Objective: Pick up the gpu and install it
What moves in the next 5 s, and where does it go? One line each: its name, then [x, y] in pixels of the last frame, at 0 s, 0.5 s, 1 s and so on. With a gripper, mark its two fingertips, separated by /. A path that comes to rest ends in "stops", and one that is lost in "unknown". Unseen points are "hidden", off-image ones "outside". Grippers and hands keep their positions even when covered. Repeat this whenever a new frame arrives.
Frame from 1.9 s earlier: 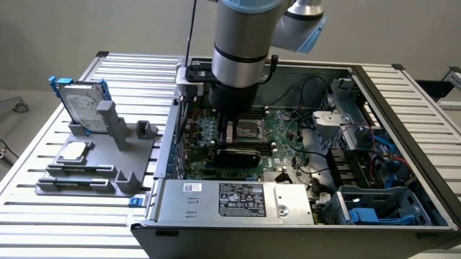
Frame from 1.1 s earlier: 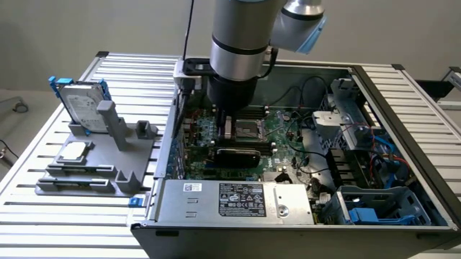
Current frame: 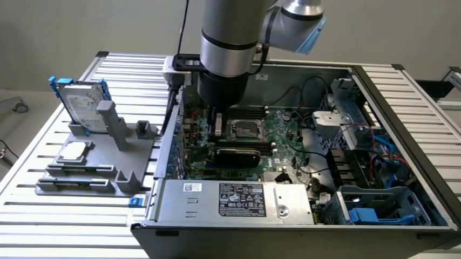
gripper: [213, 140]/[213, 140] [209, 140]/[209, 140] [205, 140]/[205, 141] [201, 140]/[201, 141] [198, 140]/[198, 140] [196, 140]/[196, 140] [195, 139]/[195, 139] [193, 139]/[193, 139] stops

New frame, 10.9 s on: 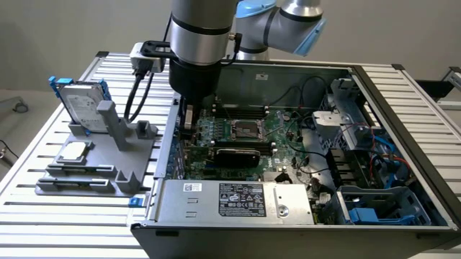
gripper: [187, 137]/[187, 137] [186, 138]/[186, 138] [186, 138]/[186, 138] [186, 136]/[186, 136] [189, 135]/[189, 135] [196, 135]/[196, 135] [203, 135]/[203, 136] [211, 135]/[211, 135] [218, 135]/[218, 135] [225, 134]/[225, 134] [226, 134]/[226, 134]

